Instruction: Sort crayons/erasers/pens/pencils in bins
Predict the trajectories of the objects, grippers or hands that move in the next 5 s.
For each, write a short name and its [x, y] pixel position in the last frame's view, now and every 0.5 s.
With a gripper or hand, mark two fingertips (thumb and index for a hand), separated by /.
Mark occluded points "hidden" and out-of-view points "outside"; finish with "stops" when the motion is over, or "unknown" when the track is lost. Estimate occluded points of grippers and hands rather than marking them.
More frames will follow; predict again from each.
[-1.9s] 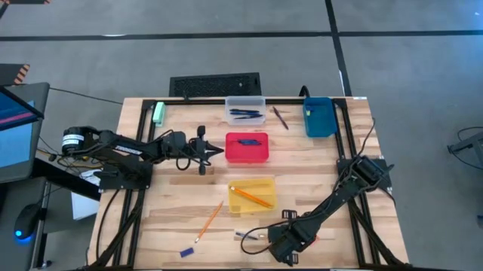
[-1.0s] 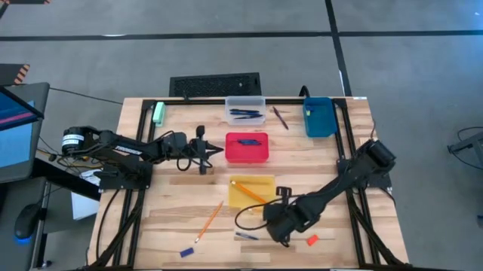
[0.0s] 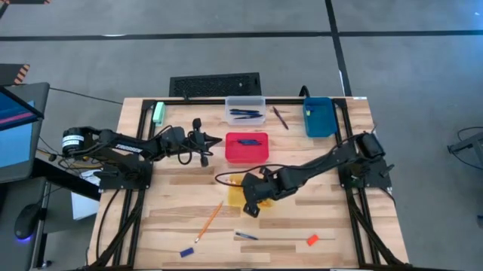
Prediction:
robot's right gripper: [247, 195]/[247, 194] [252, 192]/[252, 191] [252, 194]/[253, 188] [276, 202]/[276, 202] [293, 214]/[293, 214] [307, 223]/[306, 217] [317, 246]/[314, 232] [315, 245]/[311, 234] [313, 242]/[311, 238] [309, 235]/[309, 231] [298, 206]/[298, 202]

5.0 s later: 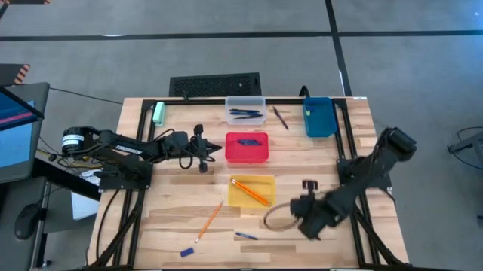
dark purple pen: [280, 117] [280, 117] [280, 117] [280, 117] [280, 117] [280, 117] [280, 117] [280, 117] [280, 117] [282, 118] [286, 108]
robot's right gripper: [298, 206]/[298, 202] [287, 155]/[288, 152] [310, 117]/[312, 115] [315, 117]/[318, 116] [313, 119]/[318, 117] [301, 108]/[307, 105] [282, 120]/[285, 118] [282, 123]/[287, 119] [282, 125]/[285, 122] [283, 123]/[285, 121] [286, 112]/[288, 111]

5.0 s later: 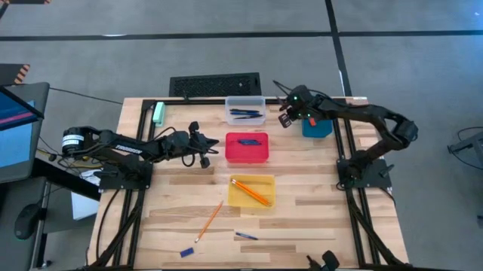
dark purple pen: [286, 108] [260, 101] [244, 106] stops
human hand: outside [291, 269]/[296, 259] [278, 266]/[277, 250] [275, 264]/[273, 247] [274, 264]/[272, 247] [278, 266]/[277, 251] outside outside outside outside outside
robot's left gripper: [219, 141]/[219, 141] [219, 141]/[219, 141] [219, 141]/[219, 141] [219, 141]/[219, 141] [219, 141]/[219, 141] [219, 140]/[219, 140] [220, 143]/[220, 143] [221, 151]/[221, 151] [213, 170]/[213, 170] [200, 189]/[200, 189] [197, 204]/[197, 204]
robot's right gripper: [286, 112]/[288, 111] [262, 103]/[263, 101] [248, 109]/[248, 107] [247, 110]/[247, 108] [246, 111]/[246, 108] [249, 109]/[249, 106] [250, 116]/[250, 116] [254, 132]/[254, 131] [255, 132]/[255, 132] [254, 133]/[254, 132] [253, 146]/[253, 146]

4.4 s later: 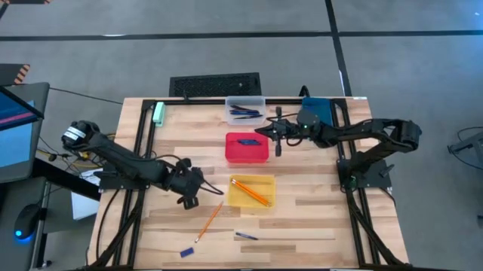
orange pencil: [209, 221] [209, 221] [209, 221] [209, 221] [209, 221] [209, 221] hidden [199, 194] [212, 184] [235, 183] [246, 190]
robot's left gripper: [201, 185]/[201, 185] [195, 198]/[195, 198] [207, 221]/[209, 223] [205, 218]/[212, 225] [205, 220]/[211, 226] [205, 224]/[207, 228] [195, 220]/[196, 221] [188, 199]/[188, 200] [204, 181]/[204, 182] [240, 174]/[239, 175] [247, 182]/[247, 182]
robot's right gripper: [255, 131]/[255, 131] [253, 142]/[253, 142] [257, 163]/[257, 163] [258, 166]/[258, 166] [259, 168]/[259, 168] [259, 169]/[259, 169] [259, 170]/[259, 169] [261, 168]/[261, 168] [273, 163]/[273, 163] [282, 157]/[282, 157] [284, 158]/[284, 158]

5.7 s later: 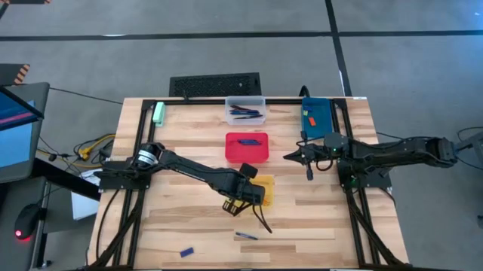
robot's left gripper: [245, 188]/[245, 189] [246, 186]/[245, 188] [245, 184]/[243, 189] [232, 192]/[232, 193] [223, 208]/[223, 208] [221, 216]/[221, 216] [219, 203]/[219, 203] [217, 185]/[217, 185] [214, 186]/[214, 186] stops
robot's right gripper: [284, 158]/[284, 158] [284, 158]/[284, 158] [284, 158]/[284, 158] [285, 158]/[285, 158] [286, 160]/[286, 160] [285, 160]/[285, 160] [282, 168]/[282, 168] [276, 193]/[276, 192] [262, 222]/[263, 217] [252, 241]/[255, 229] [251, 242]/[253, 232]

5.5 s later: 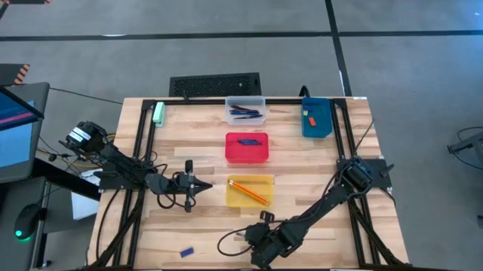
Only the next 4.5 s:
blue crayon: [247, 236] [247, 236] [248, 235] [249, 235] [252, 235] [254, 236] [253, 241] stops
robot's right gripper: [250, 242]/[252, 234] [252, 242]/[253, 234] [256, 238]/[257, 234] [256, 238]/[257, 233] [257, 237]/[257, 234] [259, 235]/[260, 232] [258, 237]/[258, 233] [258, 250]/[259, 240] stops

